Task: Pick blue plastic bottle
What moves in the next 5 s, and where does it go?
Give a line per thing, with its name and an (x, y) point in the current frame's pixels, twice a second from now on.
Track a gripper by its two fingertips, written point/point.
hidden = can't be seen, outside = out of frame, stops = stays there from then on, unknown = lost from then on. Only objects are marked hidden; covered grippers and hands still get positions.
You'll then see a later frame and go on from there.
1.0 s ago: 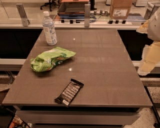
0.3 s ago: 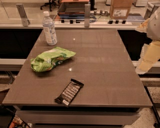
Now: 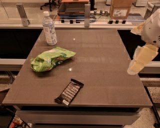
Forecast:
robot gripper: (131, 73)/(130, 70) (112, 68)/(112, 64) (98, 57)/(100, 55) (94, 56)/(96, 53) (91, 54)/(92, 51) (82, 51)/(84, 48) (65, 47)/(68, 43) (55, 43)/(58, 40) (48, 40)/(52, 37) (45, 36)/(49, 33) (41, 32)/(46, 28)

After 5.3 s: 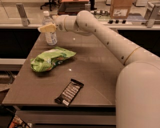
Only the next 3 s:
clear plastic water bottle: (50, 30) (49, 30) (49, 30) (48, 30) (48, 30) (50, 21) (51, 11)
robot gripper: (39, 30)/(44, 25) (40, 28)/(43, 25) (41, 27)/(43, 25) (40, 27)/(42, 25) (40, 27)/(42, 25) (41, 18)/(43, 16) (42, 7)/(44, 6)

